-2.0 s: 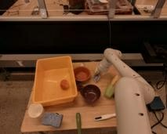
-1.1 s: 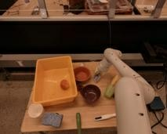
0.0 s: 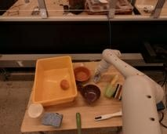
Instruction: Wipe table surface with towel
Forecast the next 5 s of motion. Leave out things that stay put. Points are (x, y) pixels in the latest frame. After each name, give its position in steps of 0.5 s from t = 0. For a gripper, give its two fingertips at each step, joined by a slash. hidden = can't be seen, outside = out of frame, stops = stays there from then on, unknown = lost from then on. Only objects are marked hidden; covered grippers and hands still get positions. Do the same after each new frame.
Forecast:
small blue towel: (97, 78) (99, 79) (104, 79) (106, 76) (102, 74) (98, 74) (98, 74) (98, 75) (98, 74) (99, 76) (102, 77)
robot's right gripper: (96, 75)/(95, 75) (99, 76)/(97, 76) (105, 76)/(104, 76) (105, 72)/(104, 72) (101, 71)/(99, 71) (98, 72)/(96, 72) (98, 72)/(96, 72) (97, 72)/(96, 72) (98, 70)/(96, 70) (98, 73)/(97, 72) (101, 74)/(99, 73)

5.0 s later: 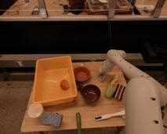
small blue towel: (102, 77) (108, 77) (111, 75) (108, 72) (102, 72) (103, 75) (108, 78) (111, 76) (109, 72) (102, 71) (101, 73)
robot's right gripper: (101, 74)/(99, 73) (106, 74)/(105, 74) (110, 72)/(109, 71) (108, 69)/(106, 69) (100, 69)/(99, 69) (101, 72)/(99, 72) (106, 73)/(104, 73) (112, 72)/(111, 72) (108, 68)/(107, 68) (100, 68)/(99, 68) (98, 71)/(96, 71)

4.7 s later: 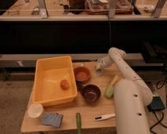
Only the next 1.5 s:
small blue towel: (99, 72) (103, 74) (106, 76) (110, 78)
robot's right gripper: (98, 69)/(97, 68) (100, 72)/(98, 72) (104, 74)/(103, 74) (108, 73)/(107, 73)

